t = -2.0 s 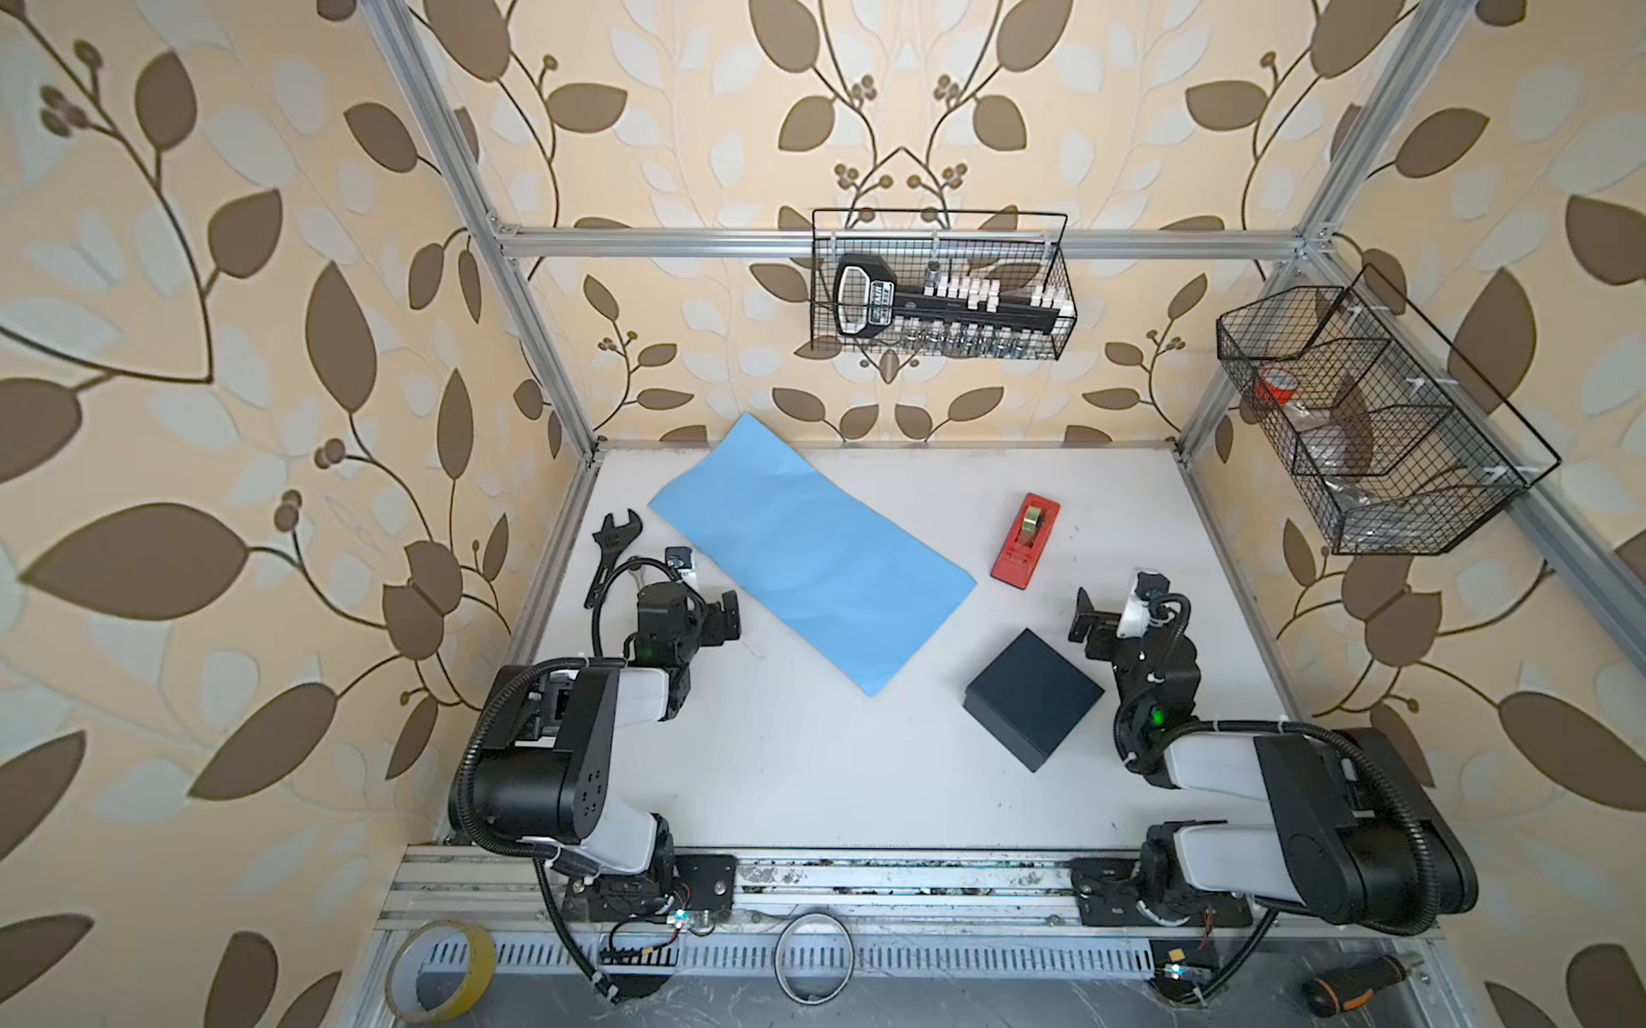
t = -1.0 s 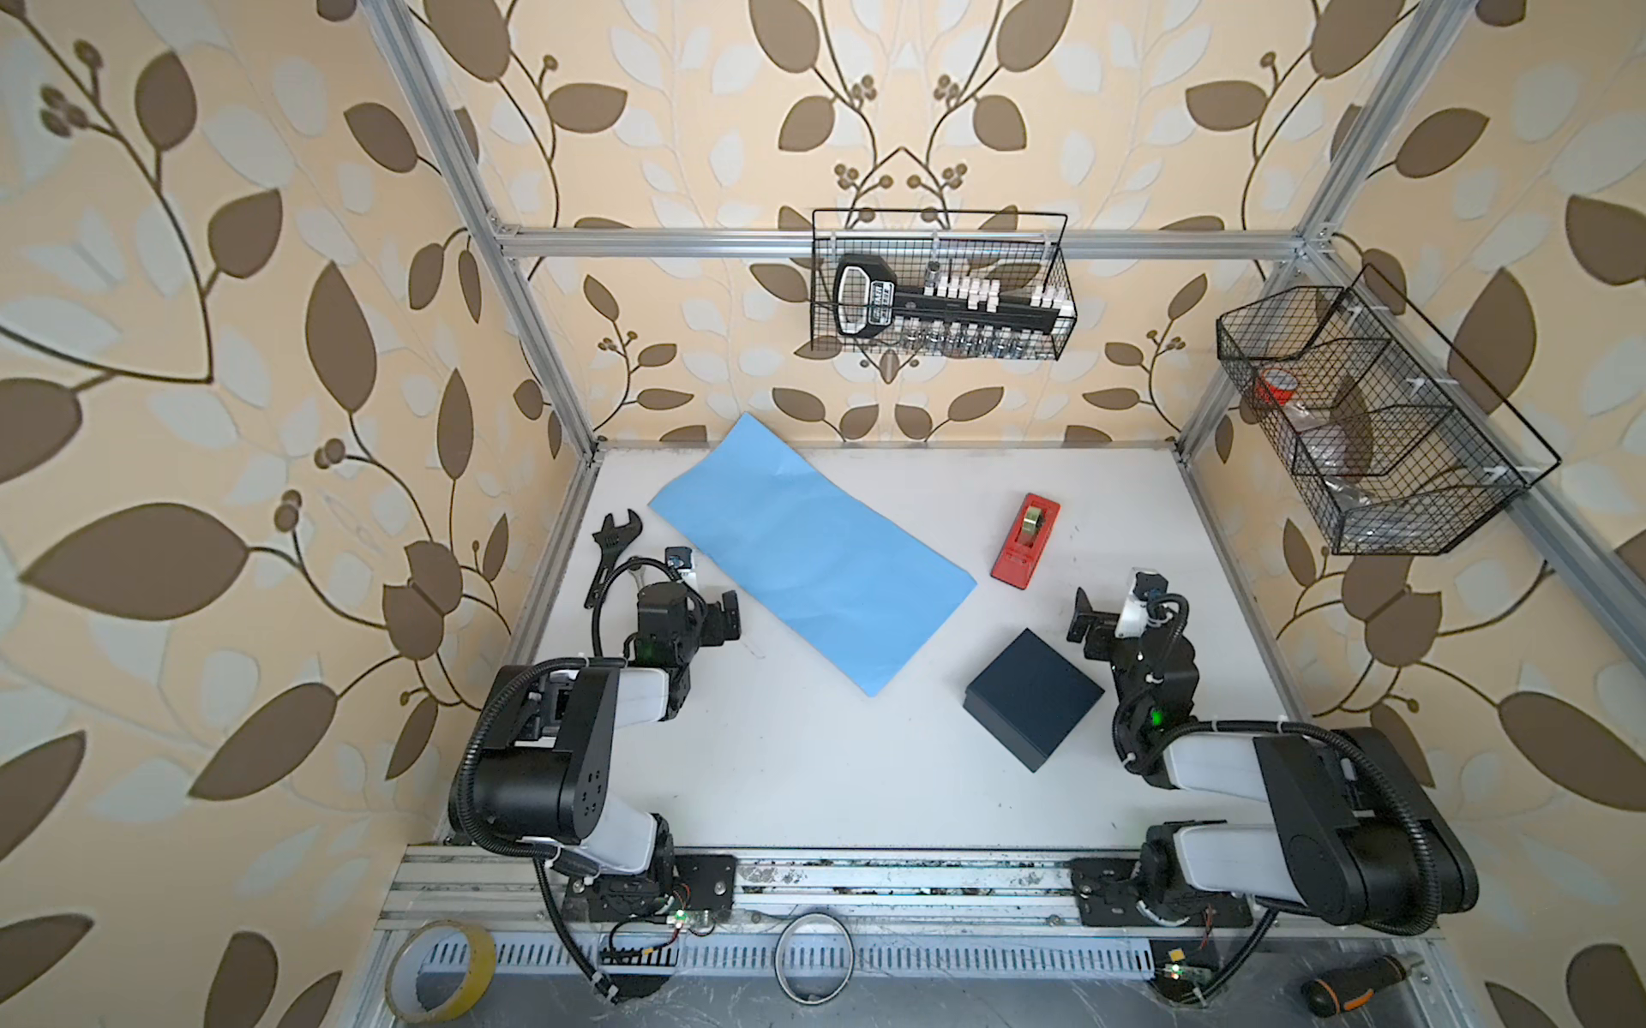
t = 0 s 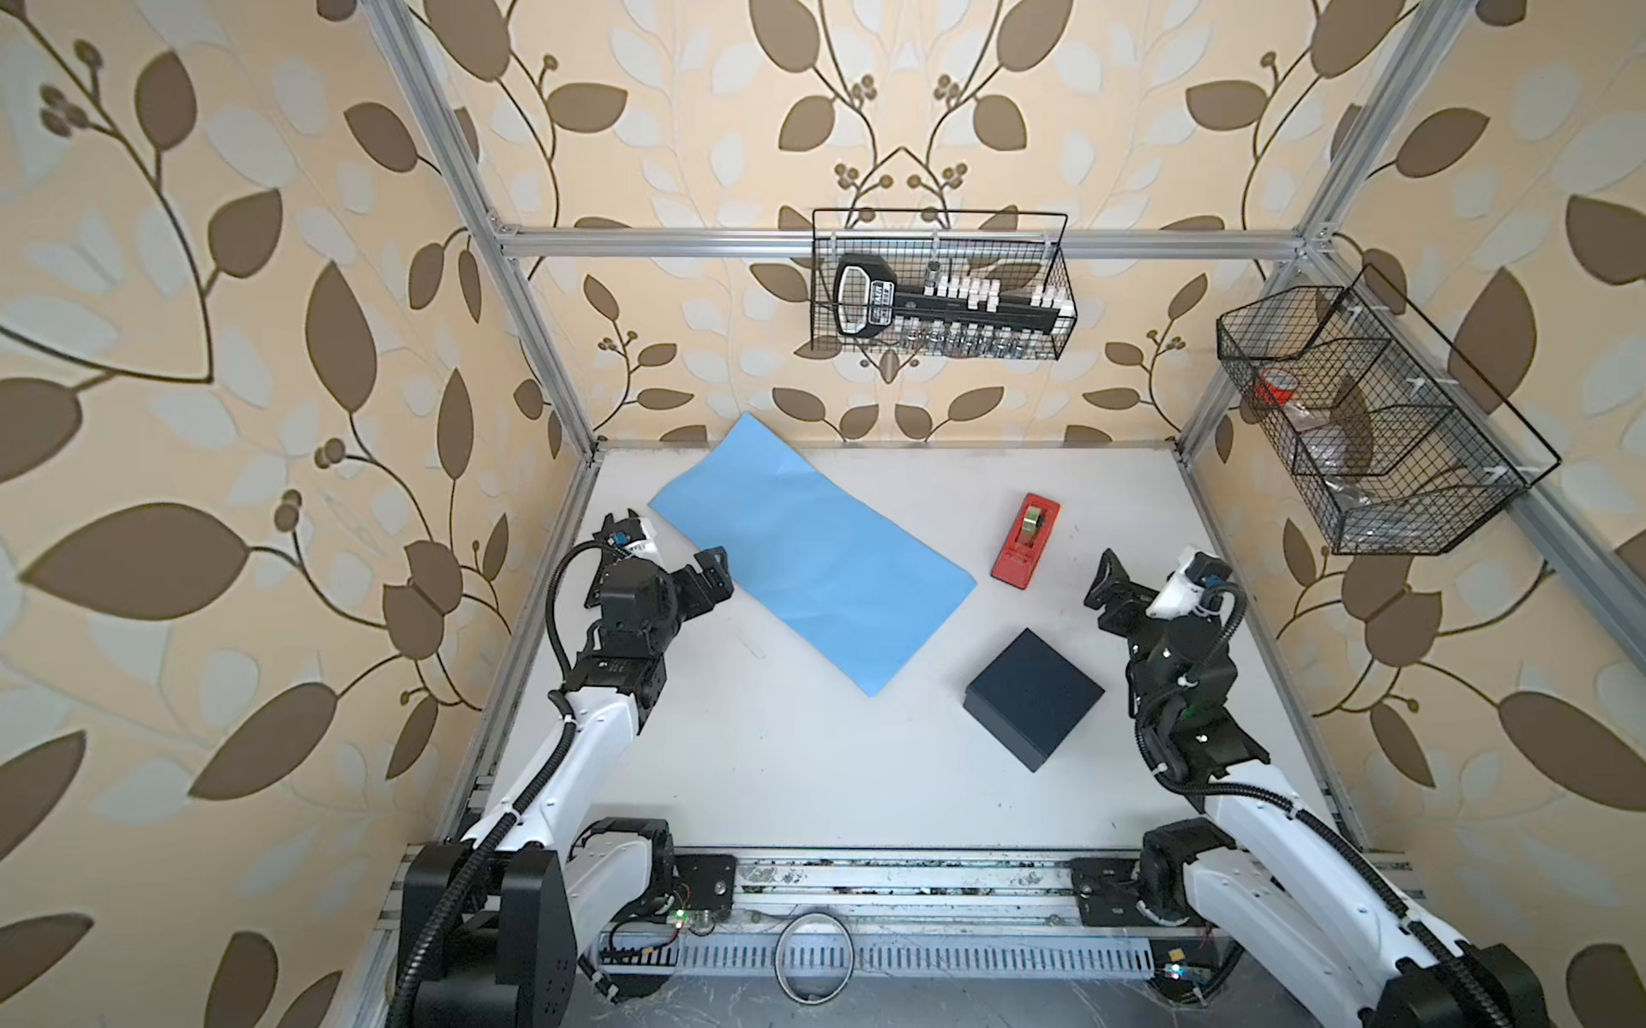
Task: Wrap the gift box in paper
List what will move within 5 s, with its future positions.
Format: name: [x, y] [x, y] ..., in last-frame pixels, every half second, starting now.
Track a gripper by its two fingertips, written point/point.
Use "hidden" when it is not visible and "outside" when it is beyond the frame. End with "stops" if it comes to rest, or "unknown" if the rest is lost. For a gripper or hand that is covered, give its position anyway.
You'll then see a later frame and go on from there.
light blue wrapping paper: [810, 553] [810, 553] [810, 553] [810, 553] [822, 588] [831, 614] [830, 625] [816, 642] [802, 658] stops
dark navy gift box: [1034, 696] [1034, 696] [1034, 696] [1034, 696] [1069, 675] [1085, 666] stops
left gripper: [730, 594]/[720, 547] [805, 619]/[815, 589] [833, 619]/[833, 591] [844, 604]/[838, 578] [865, 651]/[863, 624] [861, 646]/[859, 618] [831, 611]/[826, 585] [832, 633]/[828, 605] [833, 655]/[831, 625] [952, 655]/[956, 623] [1028, 653]/[1037, 621]
right gripper: [1088, 604]/[1108, 550] [972, 684]/[967, 642] [929, 766]/[900, 725] [918, 781]/[890, 748] [964, 723]/[941, 692] [970, 702]/[951, 671] [945, 697]/[931, 666] [948, 661]/[934, 630] [952, 625]/[936, 594] [1045, 653]/[1052, 619] [1096, 674]/[1116, 639]

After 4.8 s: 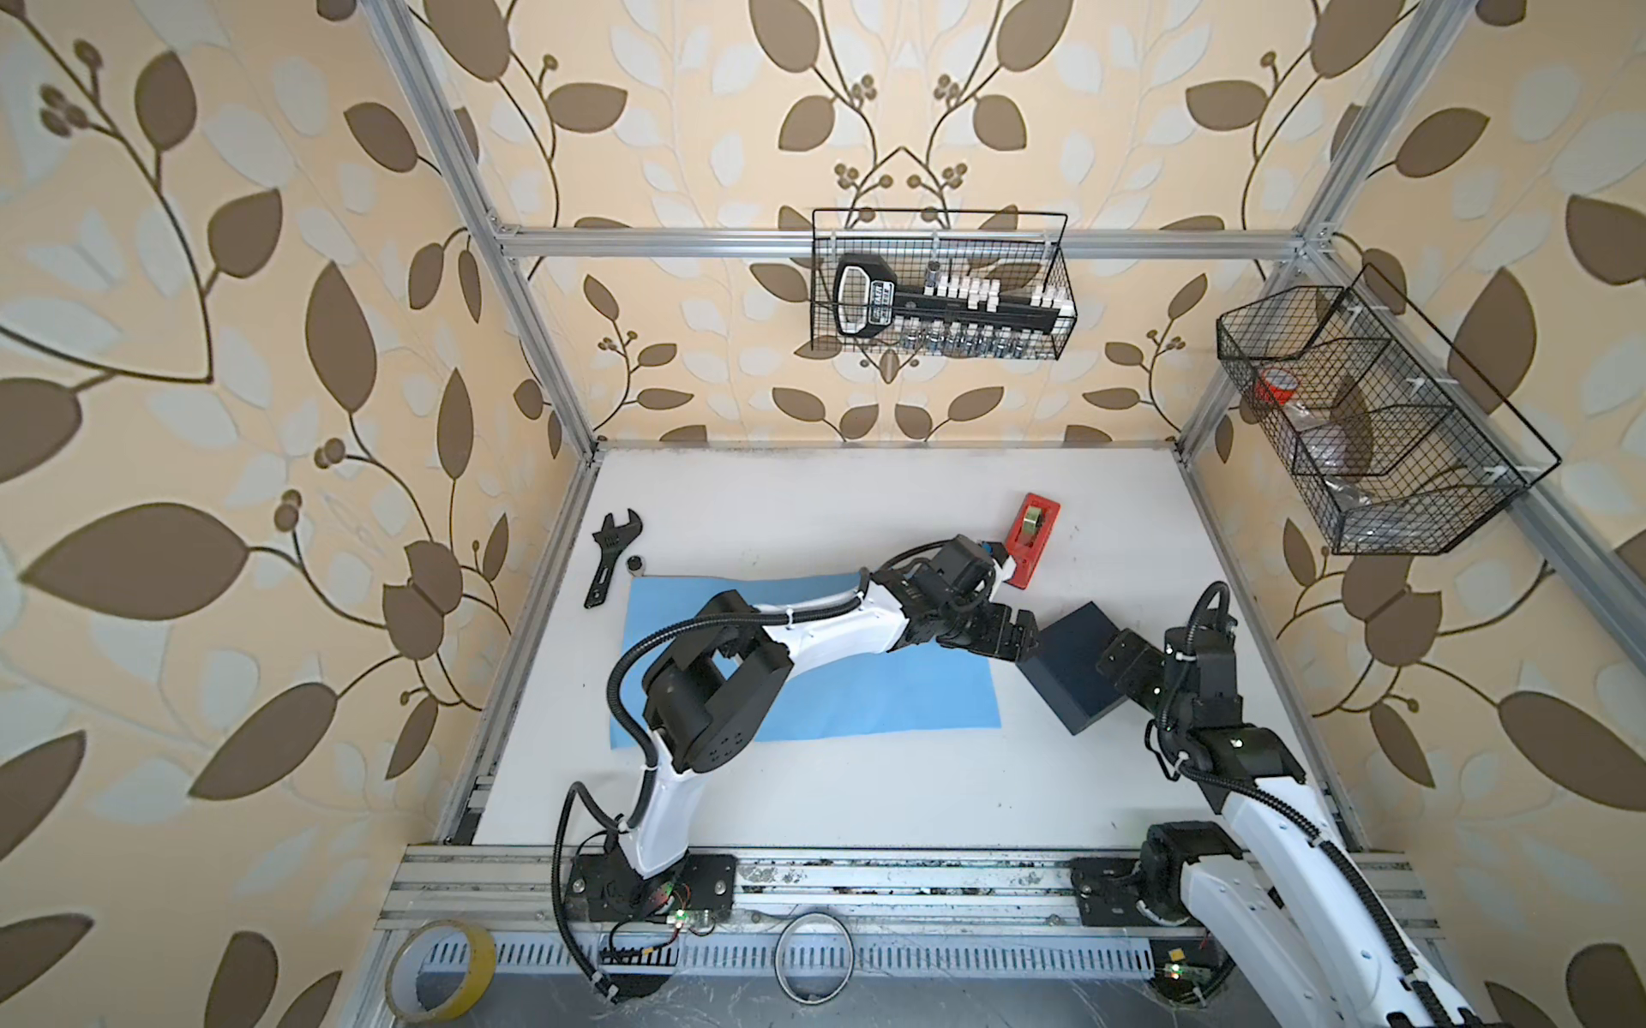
light blue wrapping paper: [802, 658] [802, 658] [799, 658] [777, 656] [764, 655] [762, 655] [759, 653] [750, 653] [747, 653] [746, 653] [759, 659]
dark navy gift box: [1085, 666] [1080, 664] [1059, 660] [1022, 653] [997, 644] [944, 639] [858, 638] [826, 635] [822, 635] [820, 635] [839, 639]
left gripper: [1024, 655]/[1031, 622] [1035, 650]/[1044, 620] [1022, 654]/[1032, 626] [985, 658]/[992, 631] [961, 654]/[966, 626] [912, 641]/[918, 613] [827, 623]/[837, 597] [771, 619]/[761, 589] [761, 622]/[750, 596] [759, 625]/[748, 604] [778, 633]/[768, 612]
right gripper: [1101, 671]/[1121, 635] [1090, 678]/[1108, 646] [1076, 673]/[1093, 646] [1044, 660]/[1058, 633] [1016, 644]/[1027, 617] [965, 636]/[973, 610] [883, 637]/[889, 611] [880, 626]/[885, 601] [896, 642]/[898, 623] [913, 663]/[910, 650] [926, 679]/[922, 666]

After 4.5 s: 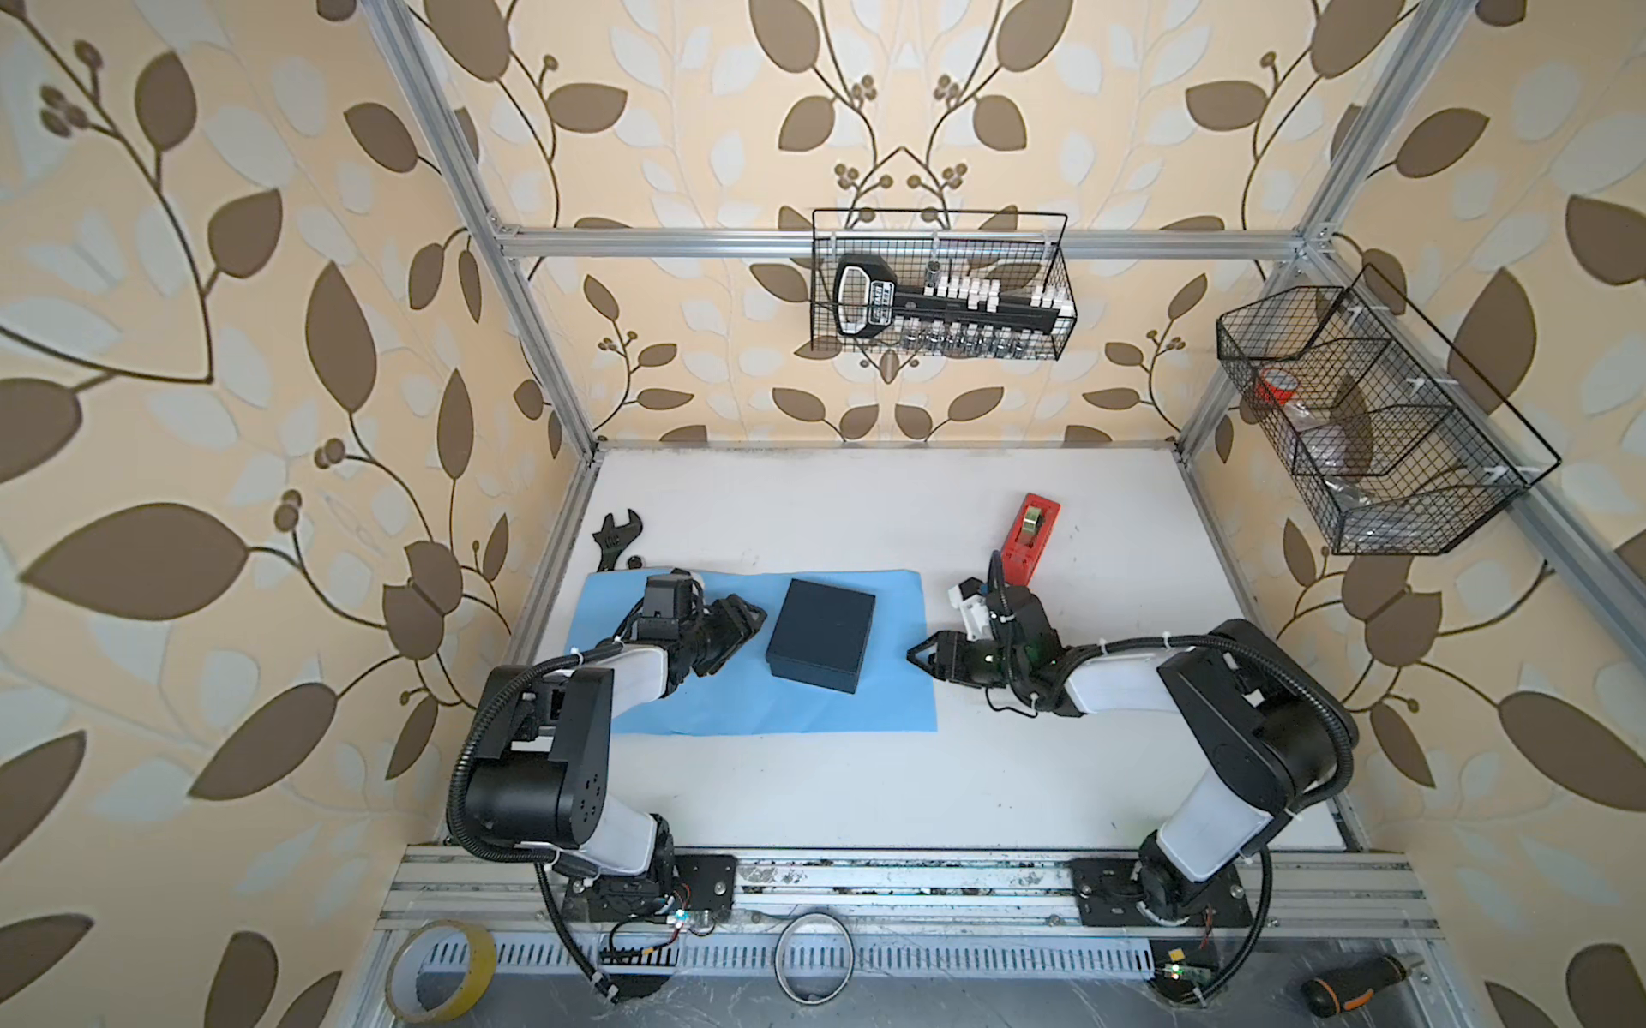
light blue wrapping paper: [746, 653] [759, 659] [772, 666] [781, 671] [780, 671] [783, 671] [811, 678] [849, 676] [883, 680] stops
dark navy gift box: [820, 635] [839, 639] [857, 644] [872, 648] [872, 648] [872, 648] [900, 653] [941, 660] [976, 665] stops
left gripper: [759, 625]/[748, 604] [778, 633]/[768, 612] [797, 641]/[787, 620] [813, 648]/[802, 627] [813, 648]/[802, 627] [813, 648]/[802, 627] [822, 634]/[810, 614] [815, 642]/[805, 622] [824, 651]/[814, 628] [801, 647]/[791, 623] [791, 653]/[781, 630]
right gripper: [913, 663]/[910, 650] [926, 679]/[922, 666] [939, 694]/[934, 681] [948, 703]/[943, 691] [943, 688]/[941, 678] [952, 688]/[952, 678] [991, 699]/[991, 690] [1031, 714]/[1031, 707] [1063, 717]/[1066, 705] [1041, 686]/[1046, 657] [993, 678]/[997, 645]

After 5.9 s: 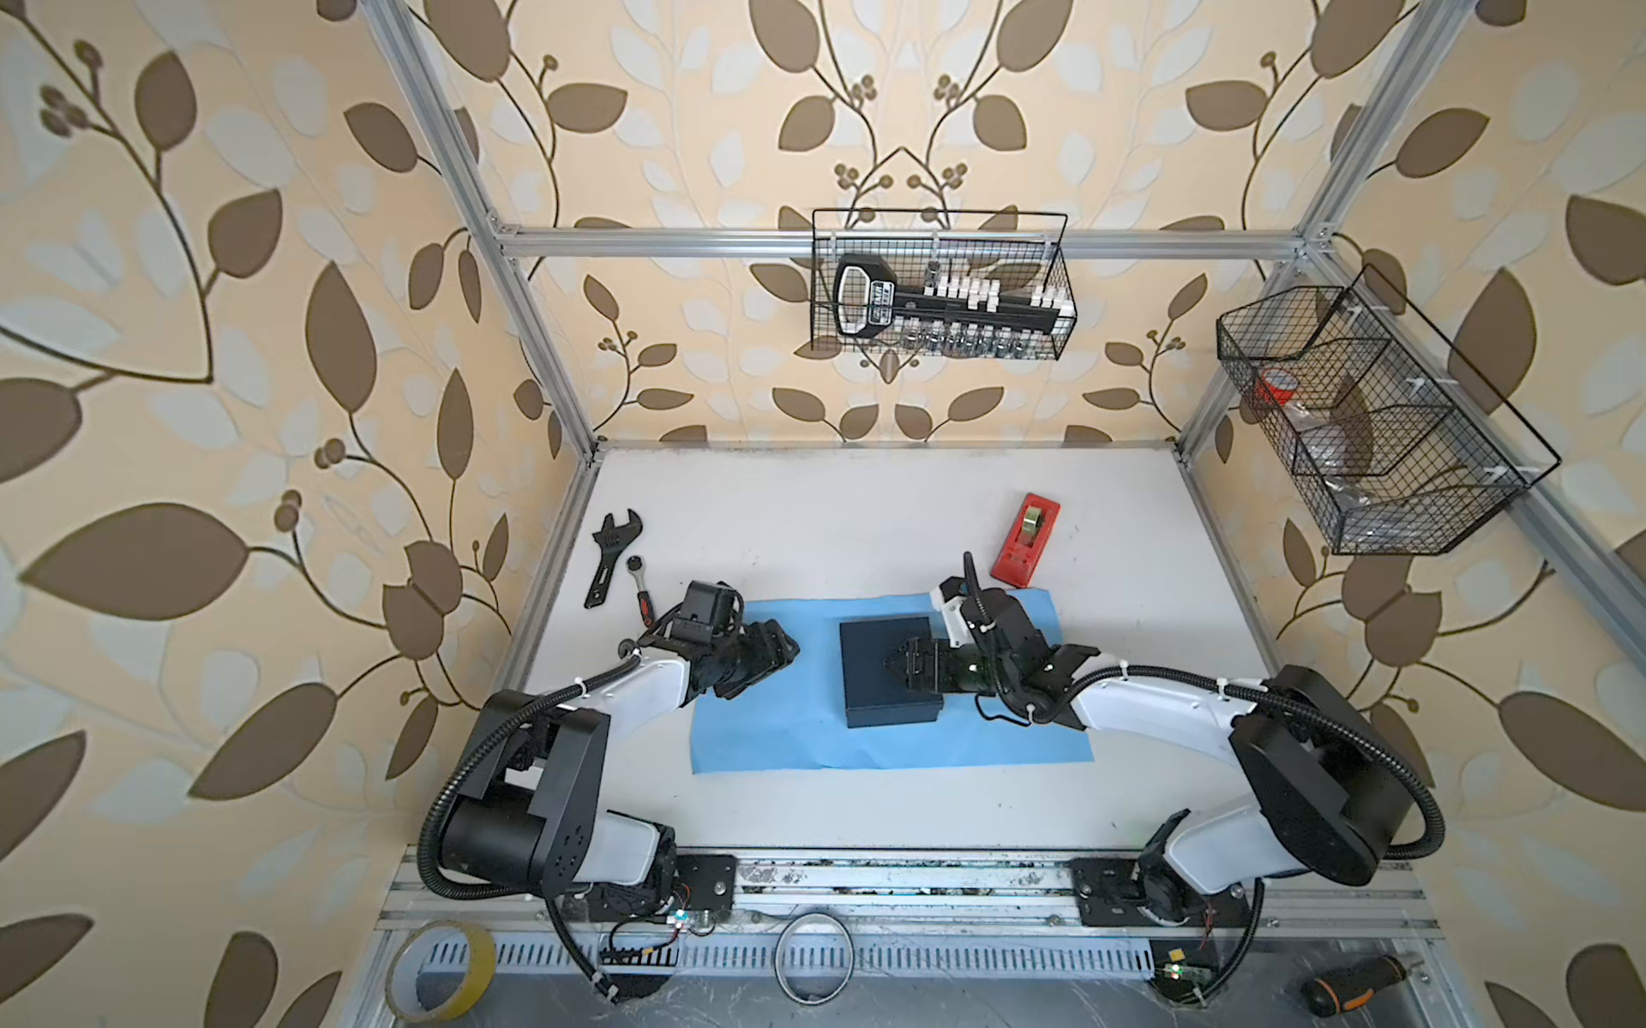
left gripper: [795, 655]/[784, 632] [828, 655]/[826, 627] [844, 665]/[842, 636] [855, 641]/[854, 616] [864, 631]/[861, 605] [865, 630]/[863, 604] [862, 630]/[859, 604] [864, 627]/[862, 601] [856, 637]/[851, 607] [906, 676]/[916, 638] [982, 687]/[1002, 654]
right gripper: [905, 678]/[908, 645] [910, 668]/[916, 635] [915, 678]/[917, 645] [915, 675]/[918, 642] [919, 667]/[922, 634] [919, 662]/[921, 631] [913, 665]/[916, 635] [913, 668]/[916, 637] [948, 673]/[944, 647] [985, 695]/[973, 674] [1013, 694]/[1003, 676]

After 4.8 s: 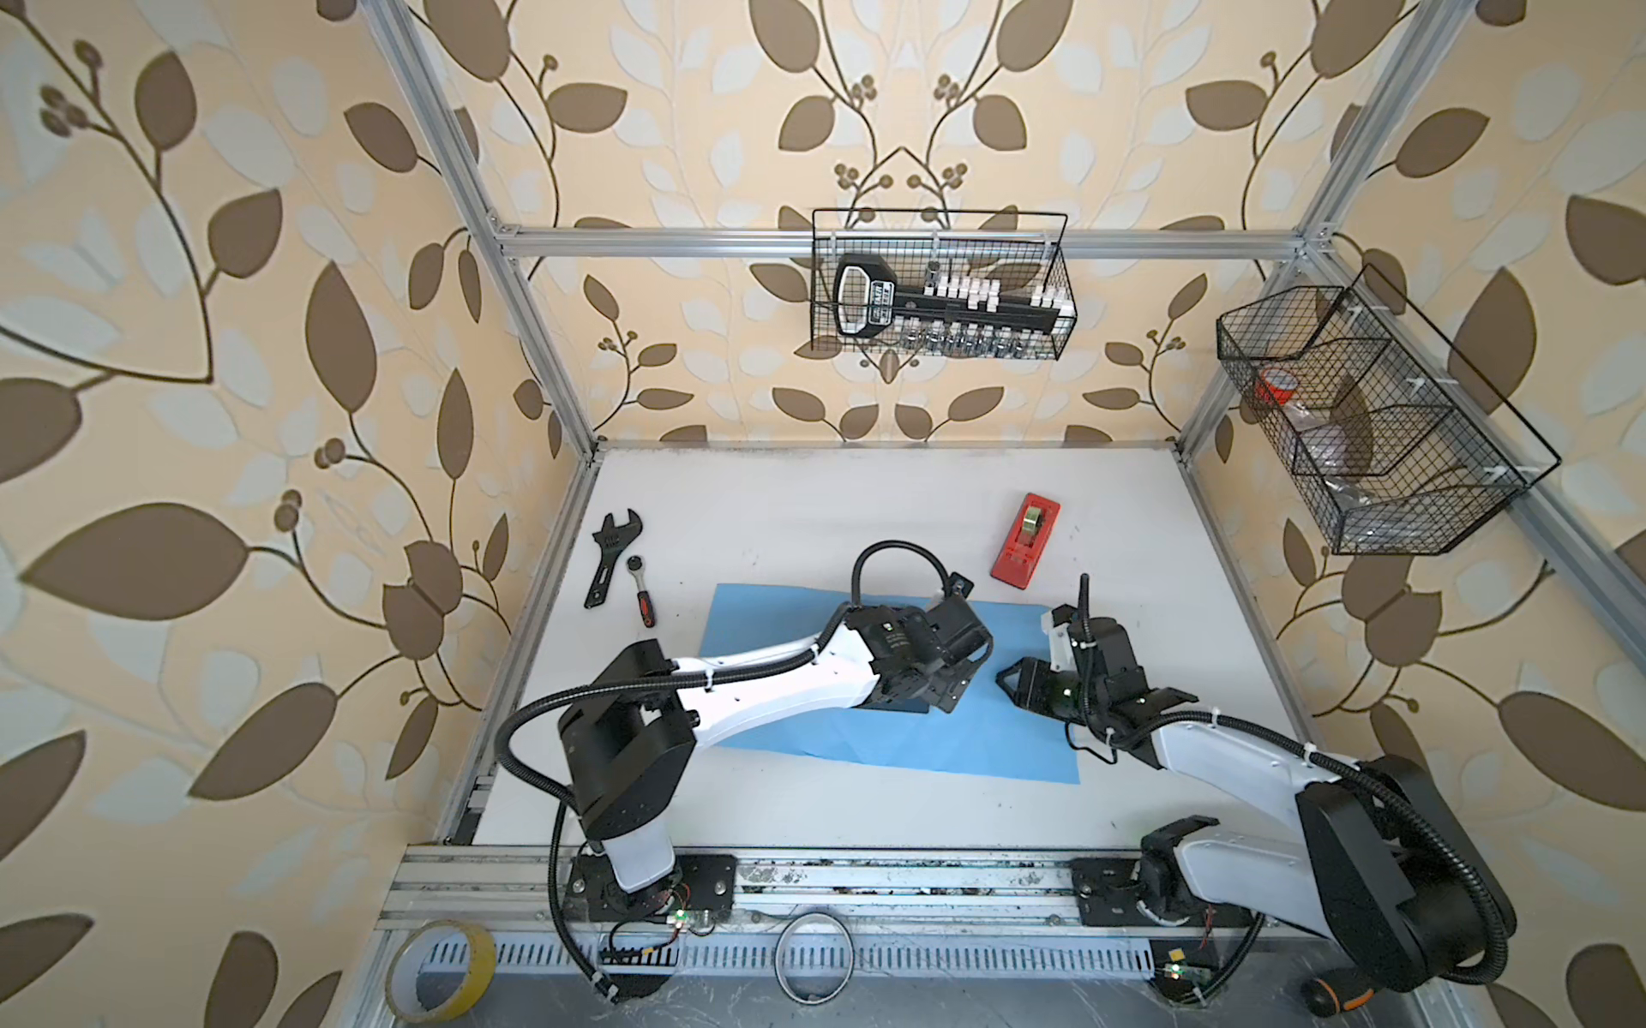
left gripper: [964, 689]/[985, 650] [975, 685]/[994, 653] [936, 682]/[953, 647] [881, 672]/[888, 636] [858, 667]/[860, 631] [865, 670]/[866, 634] [854, 673]/[854, 637] [895, 658]/[898, 622] stops
right gripper: [1008, 694]/[998, 676] [1017, 691]/[1007, 671] [1020, 684]/[1010, 660] [1016, 686]/[1008, 658] [1013, 687]/[1006, 660] [1013, 684]/[1006, 658] [1016, 681]/[1008, 655] [1016, 632]/[1021, 607] [1013, 640]/[1019, 614] [1023, 652]/[1014, 631] [1033, 655]/[1025, 635]

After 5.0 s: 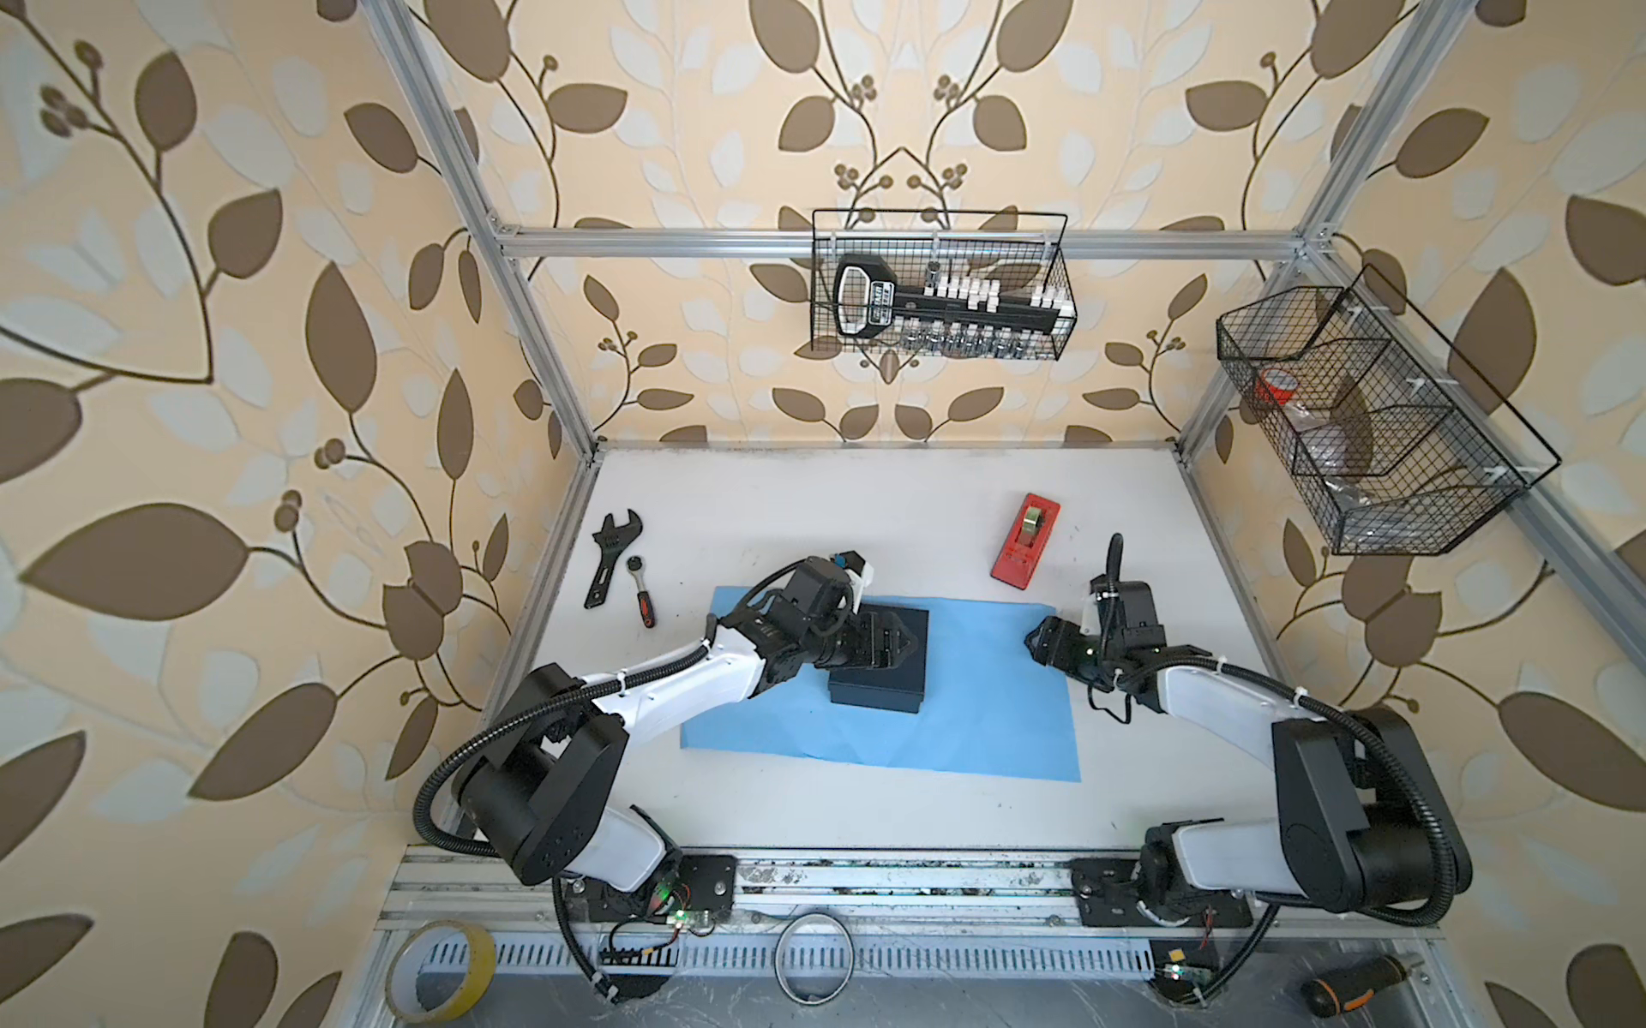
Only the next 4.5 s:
light blue wrapping paper: [882, 681] [881, 678] [880, 676] [880, 678] [884, 678] [879, 678] [873, 676] [864, 675] [853, 673] [850, 673]
left gripper: [900, 660]/[900, 625] [900, 660]/[900, 625] [900, 660]/[900, 625] [900, 660]/[900, 625] [900, 660]/[900, 625] [909, 656]/[909, 621] [920, 650]/[920, 617] [944, 645]/[944, 611] [974, 639]/[974, 607] [969, 634]/[971, 611]
right gripper: [1034, 655]/[1026, 635] [1018, 663]/[1011, 647] [1007, 667]/[1003, 654] [1013, 661]/[1012, 651] [1020, 667]/[1020, 659] [1008, 670]/[1008, 662] [993, 672]/[993, 664] [976, 674]/[976, 667] [957, 676]/[957, 668] [947, 674]/[947, 666]

